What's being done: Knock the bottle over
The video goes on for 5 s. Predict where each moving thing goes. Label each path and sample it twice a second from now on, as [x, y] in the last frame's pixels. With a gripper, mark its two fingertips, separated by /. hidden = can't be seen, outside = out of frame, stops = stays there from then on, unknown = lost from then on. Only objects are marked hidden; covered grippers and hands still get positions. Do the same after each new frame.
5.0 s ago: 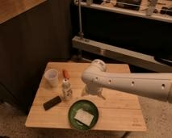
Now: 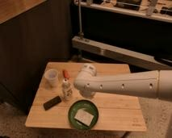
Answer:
robot's right gripper: [88, 97]/[86, 96] [88, 97]/[86, 97] [88, 97]/[86, 97] [88, 97]/[86, 97] [85, 94]/[83, 94] [83, 87]/[81, 87] [81, 81]/[79, 81] [79, 78]/[77, 78] [77, 77]/[75, 77] [72, 78]/[70, 78] [69, 78]/[67, 78]

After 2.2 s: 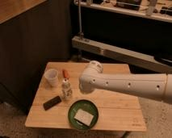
robot's right gripper: [85, 92]/[82, 92] [82, 84]/[80, 84] [81, 80]/[79, 80] [78, 77]/[76, 77] [75, 78]/[73, 77] [69, 78]/[68, 78] [69, 78]/[68, 78] [68, 78]/[66, 78] [67, 79]/[66, 79] [66, 79]/[65, 79] [66, 79]/[64, 80]

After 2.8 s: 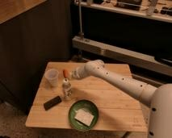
clear plastic bottle: [67, 90] [67, 90] [66, 90] [66, 90] [66, 90] [65, 90] [65, 90] [64, 90] stops
robot's right gripper: [69, 78]/[67, 78] [68, 78]/[67, 78] [67, 79]/[66, 79] [67, 79]/[65, 79] [66, 79]/[64, 79] [65, 80]/[63, 80] [64, 80]/[63, 80] [64, 80]/[62, 80] [63, 80]/[61, 80] [62, 80]/[60, 80] [61, 80]/[59, 80]

